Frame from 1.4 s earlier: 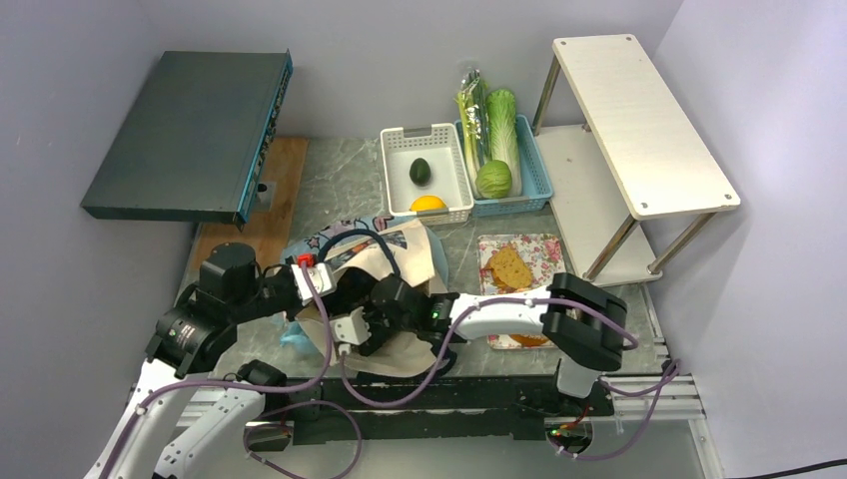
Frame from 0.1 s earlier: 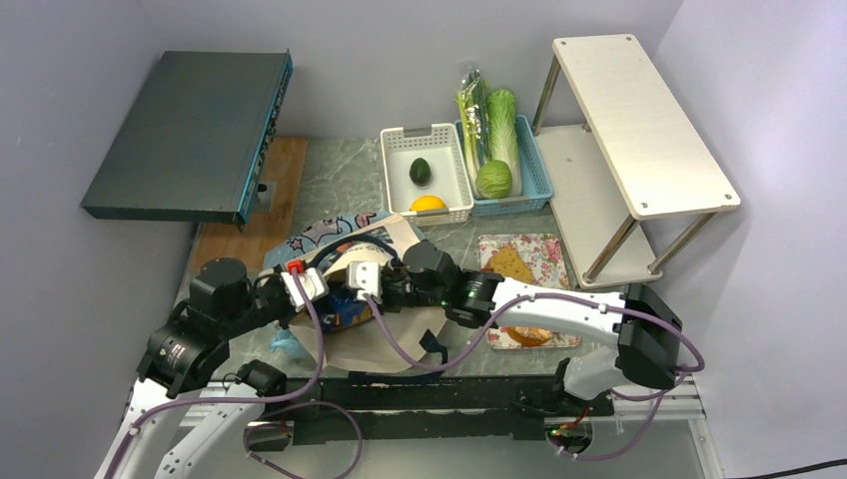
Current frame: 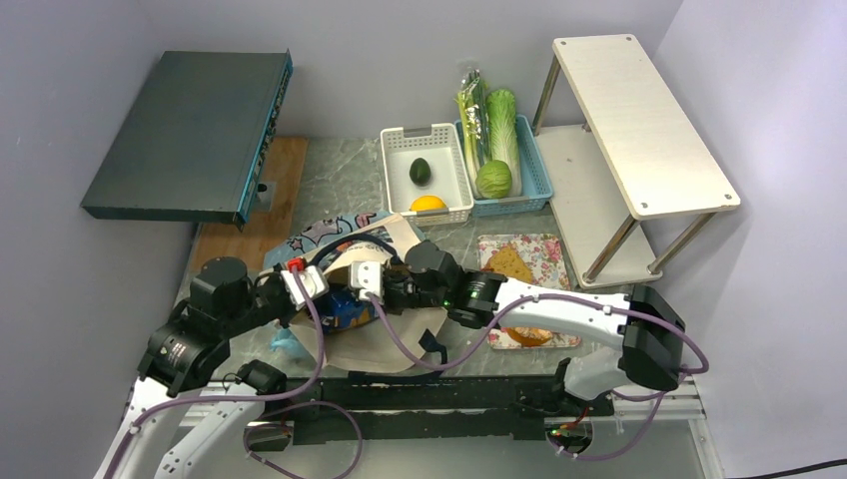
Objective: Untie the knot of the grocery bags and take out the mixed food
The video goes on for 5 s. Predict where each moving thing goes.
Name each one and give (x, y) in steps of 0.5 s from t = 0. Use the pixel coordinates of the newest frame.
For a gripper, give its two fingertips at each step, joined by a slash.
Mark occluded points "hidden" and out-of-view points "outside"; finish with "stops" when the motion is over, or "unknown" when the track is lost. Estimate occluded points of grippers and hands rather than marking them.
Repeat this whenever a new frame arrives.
blue Doritos chip bag: (345, 306) (361, 295) (376, 284) (385, 270) (389, 262) (387, 268) (379, 256) (382, 239) (395, 200) (428, 153) (430, 117)
beige canvas tote bag: (375, 296) (383, 299) (390, 302) (394, 299) (393, 294) (390, 295) (390, 291) stops
robot's left gripper: (324, 284)/(324, 284) (343, 272)/(343, 272) (322, 244)/(340, 269) (329, 204)/(347, 247) (357, 224)/(366, 269) (361, 248)/(361, 248) (360, 223)/(360, 223) (338, 191)/(356, 226) (318, 234)/(338, 259) (325, 224)/(346, 256) (329, 214)/(348, 250)
robot's right gripper: (353, 298)/(353, 297) (370, 289)/(370, 288) (386, 274)/(386, 273) (394, 241)/(395, 240) (393, 240)/(394, 239) (389, 259)/(400, 212) (373, 275)/(385, 233) (388, 245)/(388, 244) (408, 202)/(408, 201) (428, 175)/(429, 175) (464, 103)/(465, 103)

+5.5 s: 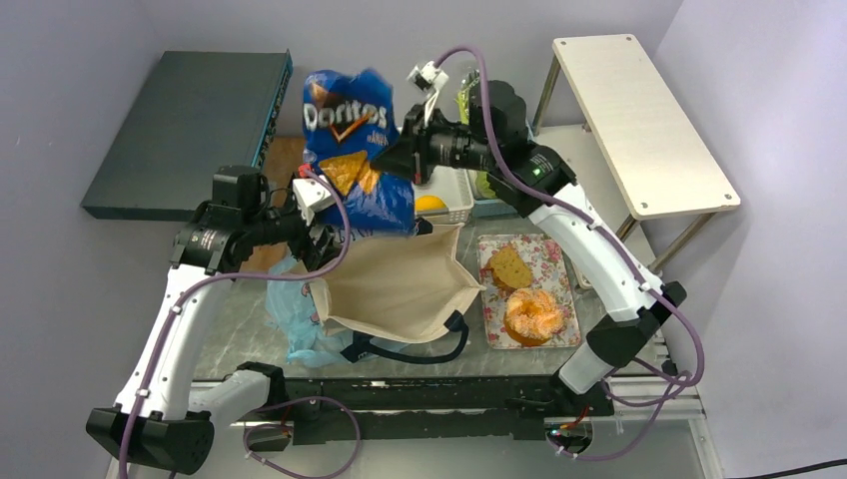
blue Doritos chip bag: (357, 156) (480, 62) (556, 52) (612, 45) (627, 53) (642, 60) (646, 61) (651, 58) (653, 56) (635, 56) (630, 59)
robot's right gripper: (376, 157)/(376, 156) (459, 82)/(460, 82) (556, 44)/(557, 44) (588, 27)/(589, 27) (615, 29)/(616, 29) (633, 68)/(644, 74) (643, 61)/(669, 75) (603, 55)/(631, 60) (599, 69)/(617, 70) (590, 65)/(599, 65) (562, 64)/(590, 65)

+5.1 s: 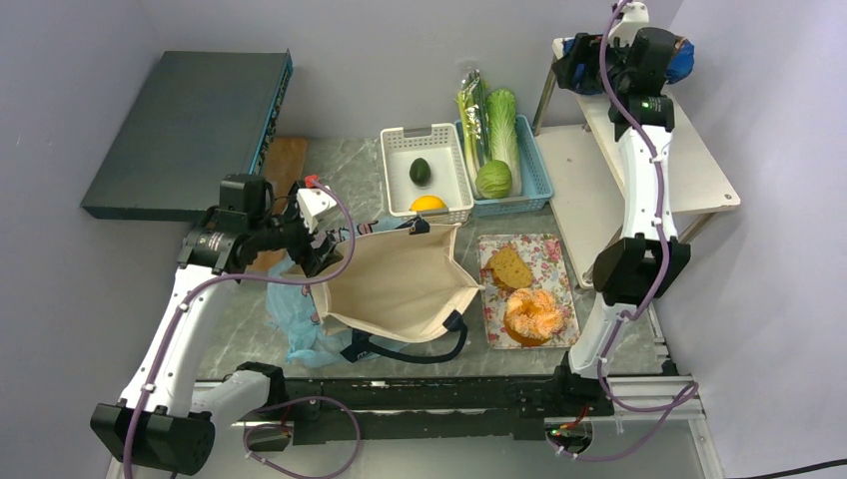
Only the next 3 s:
beige canvas tote bag: (394, 284) (377, 265) stops
light blue plastic bag: (323, 310) (349, 314) stops
robot's left gripper: (324, 221)/(342, 256) (309, 212)/(330, 233) (314, 217)/(329, 233) (306, 219)/(332, 242) (312, 203)/(337, 231) (282, 148)/(318, 172) (245, 158)/(290, 172)
robot's right gripper: (552, 65)/(584, 64) (480, 133)/(509, 112) (442, 205)/(464, 181) (432, 230)/(453, 205) (428, 214)/(451, 186) (476, 154)/(511, 136) (523, 148)/(562, 138)

